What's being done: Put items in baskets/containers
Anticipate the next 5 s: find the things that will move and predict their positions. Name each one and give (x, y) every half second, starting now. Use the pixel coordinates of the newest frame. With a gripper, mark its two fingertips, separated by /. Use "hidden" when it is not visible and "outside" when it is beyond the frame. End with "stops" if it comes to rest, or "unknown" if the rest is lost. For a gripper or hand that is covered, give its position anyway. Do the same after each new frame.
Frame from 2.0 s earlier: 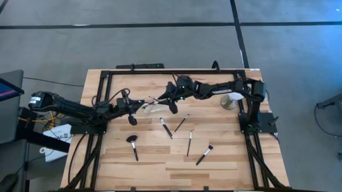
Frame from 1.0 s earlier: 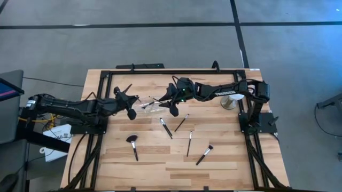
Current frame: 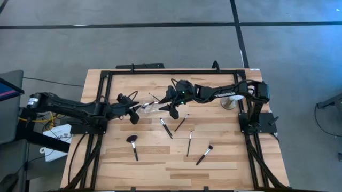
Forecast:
thin black makeup brush: (182, 123) (182, 123) (182, 123) (182, 123) (182, 123) (180, 121) (177, 119) (165, 127) (160, 125) (157, 122) (157, 121)
slim silver-tipped makeup brush: (167, 130) (167, 130) (167, 130) (167, 130) (167, 130) (167, 130) (167, 130) (160, 136) (158, 138) (157, 139) (155, 141)
robot's left gripper: (140, 103)/(141, 105) (142, 114)/(143, 117) (142, 120)/(142, 123) (142, 120)/(143, 123) (142, 119)/(143, 123) (143, 119)/(143, 122) (148, 119)/(148, 123) (157, 122)/(157, 125) (157, 121)/(158, 124) stops
robot's right gripper: (159, 109)/(158, 104) (159, 110)/(159, 104) (168, 117)/(168, 112) (182, 115)/(180, 109) (183, 121)/(182, 116) (182, 122)/(181, 119) (180, 121)/(179, 121) (169, 127)/(169, 126) (164, 126)/(164, 126) (163, 121)/(163, 121) (162, 121)/(162, 120)

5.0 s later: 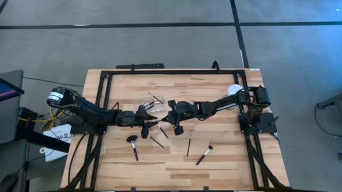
thin black makeup brush: (157, 121) (157, 120) (157, 120) (158, 116) (157, 110) (156, 108) (156, 108) (156, 108) (154, 109) (156, 103) (159, 98)
robot's left gripper: (158, 119)/(159, 123) (158, 119)/(158, 122) (158, 120)/(158, 121) (158, 119)/(158, 119) (151, 108)/(151, 109) (150, 109)/(150, 109) (150, 109)/(150, 110) (150, 109)/(151, 110) (150, 108)/(151, 111) (149, 104)/(150, 109) (149, 104)/(150, 109)
robot's right gripper: (162, 121)/(162, 120) (162, 120)/(162, 119) (162, 120)/(162, 119) (163, 117)/(162, 113) (173, 106)/(173, 102) (160, 107)/(160, 102) (158, 109)/(157, 105) (158, 109)/(158, 108) (155, 108)/(155, 108) (161, 97)/(161, 96) (161, 95)/(161, 94)

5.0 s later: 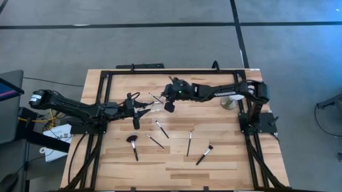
slim silver-tipped makeup brush: (155, 141) (155, 141) (155, 141) (155, 141) (155, 141) (156, 139) (156, 136) (156, 136) (157, 135) (159, 132) (166, 109)
robot's left gripper: (149, 104)/(150, 109) (149, 105)/(150, 109) (150, 109)/(151, 114) (154, 129)/(153, 133) (153, 137)/(152, 141) (152, 138)/(151, 138) (153, 137)/(153, 137) (154, 136)/(154, 136) (155, 135)/(155, 135) (156, 131)/(156, 133) (152, 121)/(151, 123)
robot's right gripper: (161, 95)/(161, 94) (161, 99)/(161, 98) (160, 100)/(161, 97) (161, 102)/(162, 99) (161, 103)/(161, 100) (163, 108)/(163, 105) (161, 131)/(161, 128) (156, 137)/(156, 135) (158, 137)/(158, 135) (159, 133)/(159, 132) (166, 109)/(166, 109)

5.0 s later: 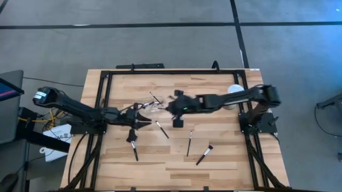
slim silver-tipped makeup brush: (166, 109) (159, 106) (156, 105) (153, 105) (150, 104) (141, 100) stops
robot's left gripper: (152, 121)/(151, 123) (150, 108)/(151, 112) (150, 106)/(151, 112) (150, 107)/(150, 107) (149, 104)/(149, 105) (140, 97)/(140, 97) (139, 99)/(139, 99) (140, 100)/(142, 103) (146, 114)/(147, 118) (135, 147)/(136, 149) (134, 145)/(137, 146)
robot's right gripper: (166, 109)/(166, 109) (160, 107)/(160, 107) (151, 109)/(151, 109) (152, 110)/(151, 109) (158, 108)/(157, 104) (162, 110)/(161, 107) stops

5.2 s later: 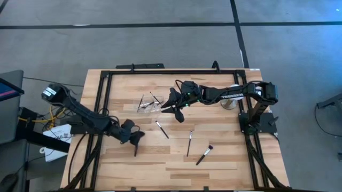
fan makeup brush: (137, 143) (139, 139) (139, 139) (139, 138) (139, 138) (147, 131) (154, 126) (154, 126) (154, 126) (153, 120) (152, 112)
robot's left gripper: (137, 138)/(139, 139) (139, 128)/(142, 130) (141, 134)/(143, 138) (140, 133)/(142, 138) (141, 135)/(142, 138) (145, 128)/(145, 128) (148, 123)/(149, 125) (152, 125)/(154, 128) (153, 126)/(153, 128) (154, 121)/(154, 122) (150, 111)/(151, 113)
robot's right gripper: (162, 112)/(161, 109) (162, 113)/(161, 110) (162, 113)/(161, 110) (162, 114)/(161, 111) (162, 114)/(161, 111) (162, 116)/(161, 112) (163, 121)/(162, 117) (163, 120)/(162, 117) (163, 122)/(162, 119) (161, 132)/(160, 130) (152, 114)/(152, 111)

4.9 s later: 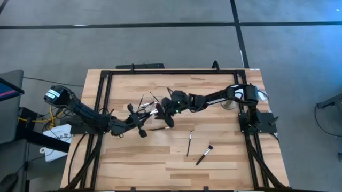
fan makeup brush: (152, 113) (151, 109) (150, 109) (155, 101) (160, 101) (161, 103) stops
robot's left gripper: (151, 113)/(152, 114) (149, 110)/(150, 111) (149, 110)/(150, 112) (144, 103)/(147, 107) (144, 103)/(148, 108) (153, 117)/(155, 122) (159, 123)/(160, 128) (162, 128)/(162, 133) (162, 130)/(162, 131) (159, 128)/(159, 129) (159, 127)/(159, 128)
robot's right gripper: (154, 118)/(154, 116) (151, 110)/(150, 107) (151, 109)/(151, 108) (156, 101)/(156, 100) (166, 100)/(167, 99) (165, 100)/(165, 98) (162, 103)/(162, 98) (163, 110)/(163, 105) (172, 121)/(172, 117) (175, 126)/(174, 122) (167, 129)/(166, 125)

